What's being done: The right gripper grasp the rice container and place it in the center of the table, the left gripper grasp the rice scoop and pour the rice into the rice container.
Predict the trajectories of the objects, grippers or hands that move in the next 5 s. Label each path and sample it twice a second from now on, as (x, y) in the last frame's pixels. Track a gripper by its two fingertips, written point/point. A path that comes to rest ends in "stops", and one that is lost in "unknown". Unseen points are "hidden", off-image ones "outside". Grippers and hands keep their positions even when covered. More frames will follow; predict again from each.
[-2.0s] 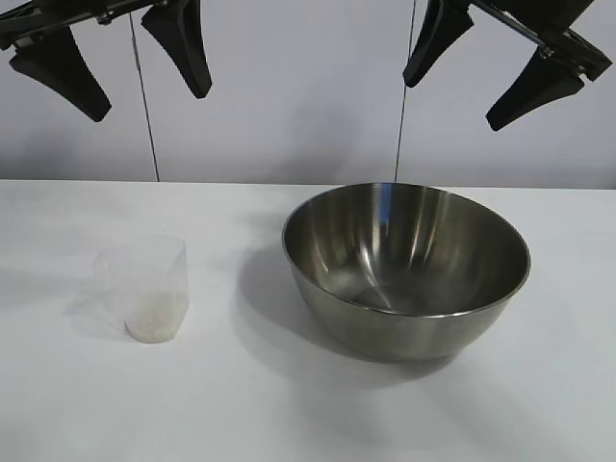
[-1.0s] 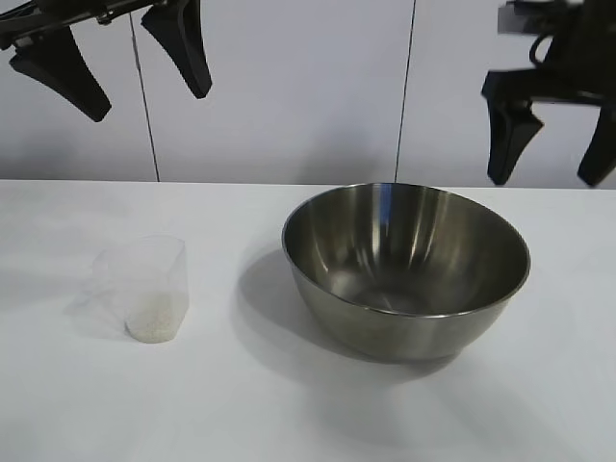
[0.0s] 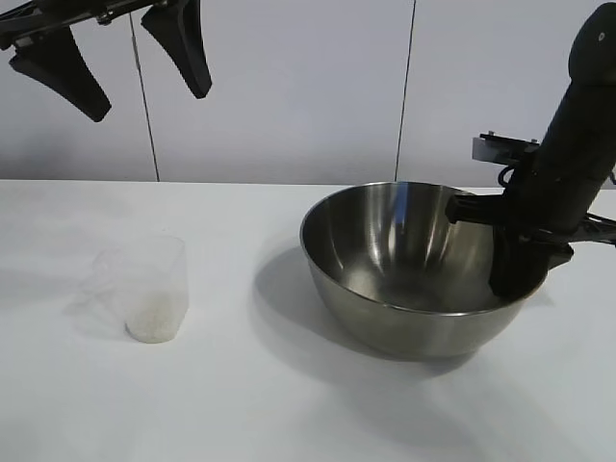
stainless steel bowl: (424, 269) (384, 239) (323, 253) (313, 289) (318, 294) stops
robot's left gripper: (131, 112)/(192, 97) (133, 109)/(194, 94) (137, 104)/(198, 89) (138, 103)/(198, 88) (138, 102)/(198, 87) (142, 96)/(202, 81) (146, 75)/(201, 64) outside outside/(5, 49) outside/(16, 272) (24, 301)/(74, 329)
robot's right gripper: (502, 297)/(506, 298) (465, 273)/(466, 273) (396, 273)/(397, 273) (400, 299)/(401, 299) (397, 303)/(414, 305) (411, 233)/(464, 245) (446, 161)/(499, 186) stops

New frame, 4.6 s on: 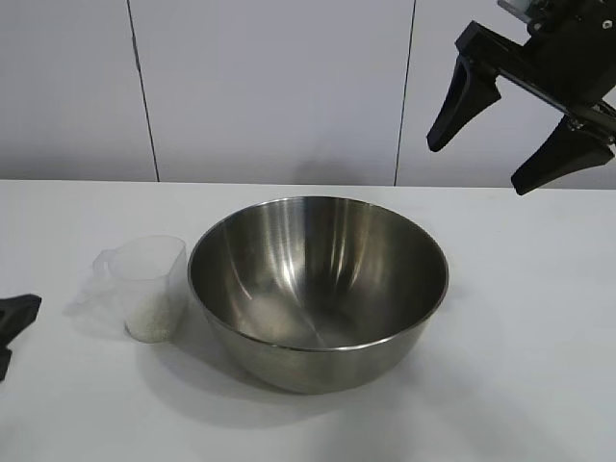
clear plastic rice scoop: (146, 288) (146, 288) (146, 288) (147, 288) (152, 287) (162, 286) (150, 282) (154, 227) (187, 175) (259, 152) (299, 173)
robot's left gripper: outside/(23, 309) (39, 279)/(88, 307) (40, 295)/(88, 321) (48, 274)/(97, 297) (72, 268)/(118, 290) (86, 261)/(132, 281) (102, 258)/(126, 266) (132, 249)/(133, 249) (148, 123)/(149, 124) (266, 93)/(266, 94) (331, 158)/(330, 159)
robot's right gripper: (448, 159)/(501, 184) (448, 159)/(501, 184) (449, 160)/(502, 185) (449, 160)/(502, 185) (449, 161)/(502, 186) (449, 162)/(503, 188) (449, 163)/(503, 188) (450, 164)/(503, 190) (450, 165)/(503, 190) (451, 165)/(504, 190) (454, 170)/(509, 194)

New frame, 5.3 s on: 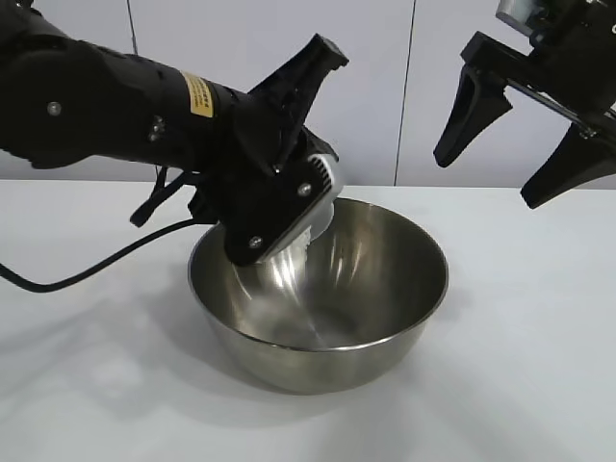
clear plastic rice scoop: (292, 193) (285, 190) (292, 184) (321, 168) (272, 65) (169, 30) (116, 105) (132, 235) (144, 272) (160, 278) (165, 280)
robot's left gripper: (335, 159)/(334, 160) (339, 160)/(338, 160) (351, 140)/(350, 140) (346, 115)/(346, 117) (282, 35)/(283, 36) outside (79, 96)/(80, 96) (105, 218)/(106, 218) (120, 256)/(120, 256) (102, 255)/(133, 267) (55, 297)/(101, 316)

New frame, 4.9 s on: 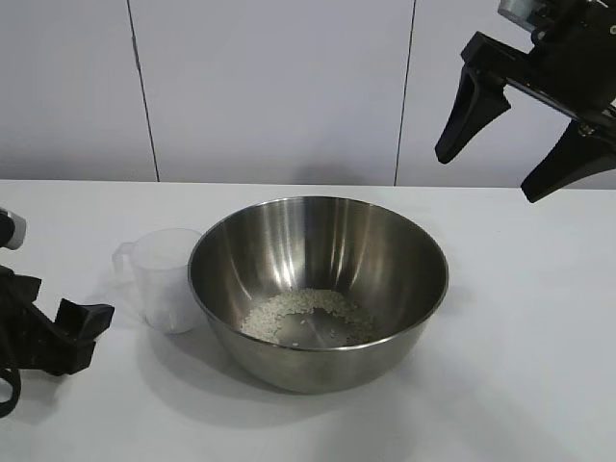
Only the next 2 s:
robot's left gripper: (62, 299)/(107, 319) (29, 255)/(81, 266) (12, 105)/(68, 106) (112, 123)/(168, 102) (130, 155)/(185, 134)
robot's right gripper: (457, 169)/(511, 192) (457, 169)/(511, 191) (457, 170)/(511, 192) (439, 154)/(490, 182) (436, 151)/(487, 180)

